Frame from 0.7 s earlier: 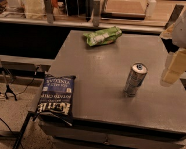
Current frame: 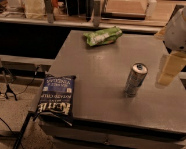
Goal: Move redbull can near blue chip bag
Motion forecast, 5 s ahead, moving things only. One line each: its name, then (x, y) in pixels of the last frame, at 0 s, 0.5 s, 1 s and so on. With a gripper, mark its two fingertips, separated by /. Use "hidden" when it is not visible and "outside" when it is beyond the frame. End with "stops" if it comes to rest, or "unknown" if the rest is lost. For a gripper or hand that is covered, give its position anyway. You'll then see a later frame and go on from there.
Red Bull can: (135, 80) (135, 80) (135, 80) (135, 79) (134, 78) (133, 76) (132, 75) (131, 75) (121, 79) (108, 85) (98, 88)
robot gripper with yellow fingers: (159, 87)/(154, 38) (149, 90)/(140, 42) (143, 92)/(132, 46) (139, 90)/(130, 51) (133, 82)/(129, 59) (133, 80)/(129, 60) (132, 79)/(128, 61) (132, 80)/(127, 62) (121, 86)/(114, 67) (108, 92)/(99, 74) (98, 95)/(87, 77)

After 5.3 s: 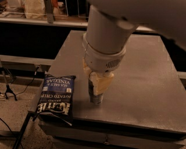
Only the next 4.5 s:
Red Bull can: (96, 88) (92, 84) (90, 82) (89, 82) (88, 82) (86, 80) (85, 82) (84, 84) stops
robot gripper with yellow fingers: (97, 94)/(86, 75) (93, 89)/(83, 70) (91, 87)/(81, 69) (90, 87)/(79, 69) (90, 87)/(78, 68) (87, 85)/(76, 66) (94, 91)/(70, 58) (103, 94)/(67, 47) (109, 84)/(71, 39) (115, 78)/(80, 37)

